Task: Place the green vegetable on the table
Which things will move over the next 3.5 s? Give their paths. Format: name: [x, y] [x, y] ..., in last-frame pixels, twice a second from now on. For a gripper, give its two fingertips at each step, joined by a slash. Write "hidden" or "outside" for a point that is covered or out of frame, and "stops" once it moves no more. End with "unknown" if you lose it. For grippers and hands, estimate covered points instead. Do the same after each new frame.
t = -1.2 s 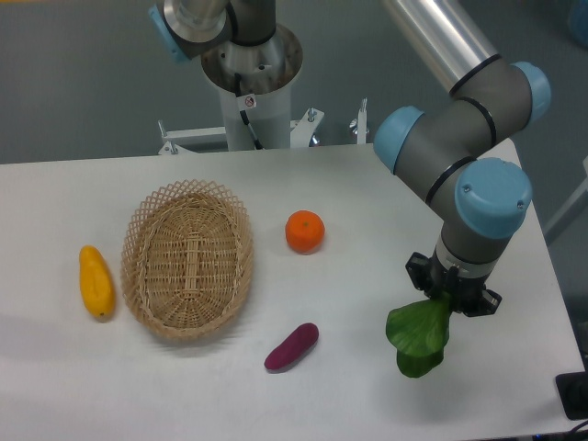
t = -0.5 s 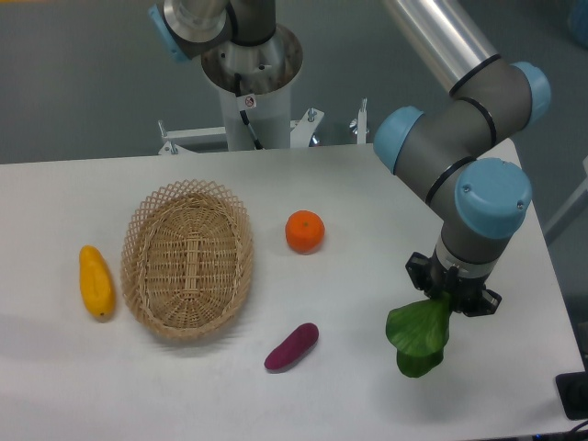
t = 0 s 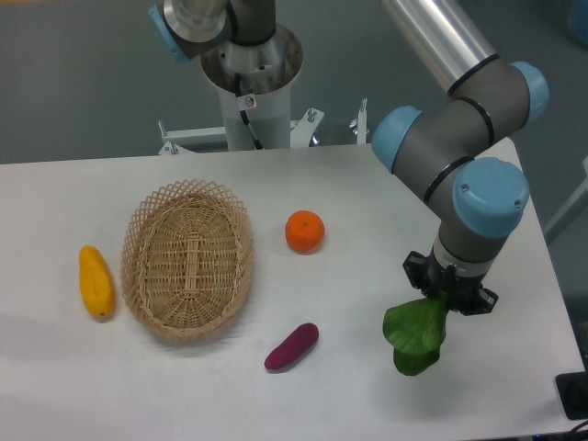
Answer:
green bok choy: [420, 330] [404, 294] [388, 258] [371, 234] [358, 225] [354, 232] stops
gripper: [447, 311]/[431, 302] [425, 281]/[411, 271] [419, 250]/[408, 240] [404, 229]/[395, 216] [388, 220]/[377, 200] [395, 225]/[375, 186] [425, 234]/[398, 196] [452, 265]/[414, 228]

